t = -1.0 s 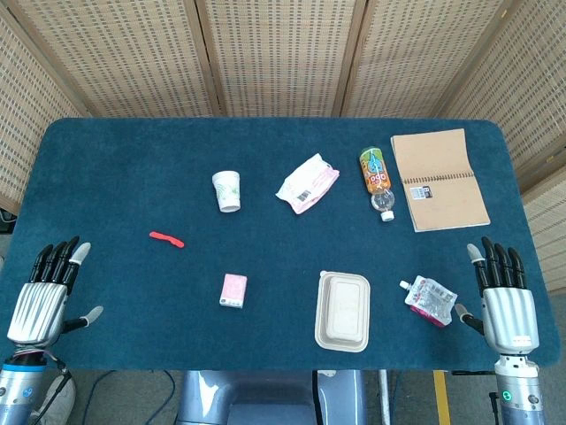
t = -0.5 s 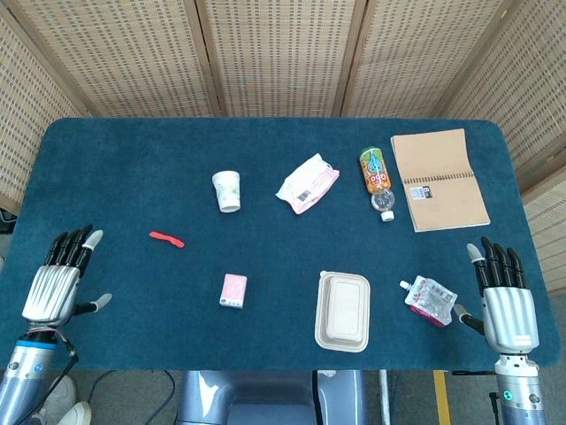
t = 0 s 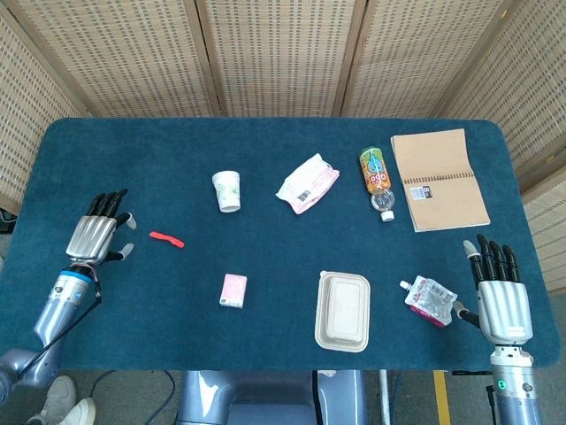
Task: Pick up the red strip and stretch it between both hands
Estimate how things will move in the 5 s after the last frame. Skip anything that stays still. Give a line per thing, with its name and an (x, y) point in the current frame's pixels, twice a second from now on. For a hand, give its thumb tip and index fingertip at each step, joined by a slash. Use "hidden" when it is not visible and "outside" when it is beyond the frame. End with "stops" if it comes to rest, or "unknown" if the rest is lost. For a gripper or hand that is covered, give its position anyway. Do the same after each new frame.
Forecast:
red putty strip: (167, 239) (167, 239) (167, 239) (167, 239) (168, 238) (169, 238) (186, 244) (228, 255) (277, 263) (300, 267) (307, 271)
left hand: (132, 245)/(134, 227) (152, 239)/(156, 226) (156, 240)/(158, 229) (159, 239)/(161, 231) (161, 239)/(163, 231) (162, 239)/(163, 232) (180, 246)/(181, 238) (224, 258)/(225, 250) (272, 267)/(275, 258) (296, 271)/(298, 262) (302, 275)/(304, 266)
right hand: (455, 303)/(466, 242) (456, 300)/(467, 239) (457, 300)/(469, 239) (458, 300)/(470, 239) (458, 300)/(469, 240) (456, 301)/(467, 241) (448, 304)/(457, 242) (412, 305)/(409, 245) (355, 297)/(341, 256) (320, 289)/(308, 259) (307, 281)/(300, 262)

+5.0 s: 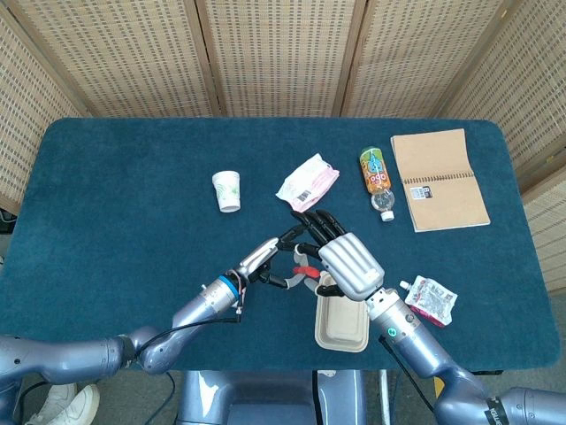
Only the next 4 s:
red putty strip: (307, 271) (307, 271) (305, 270) (305, 268) (303, 263) (291, 248) (287, 232) (278, 219) (256, 227)
left hand: (302, 275)/(304, 266) (302, 275)/(304, 266) (301, 275)/(303, 265) (301, 274)/(302, 265) (295, 270)/(298, 261) (268, 251)/(270, 243) (223, 228)/(224, 219) (165, 201)/(165, 192) (119, 198)/(120, 190)
right hand: (307, 281)/(300, 262) (308, 278)/(302, 263) (308, 277)/(304, 265) (309, 274)/(306, 266) (315, 267)/(311, 259) (330, 253)/(326, 246) (355, 245)/(351, 238) (389, 241)/(386, 234) (392, 256)/(389, 249)

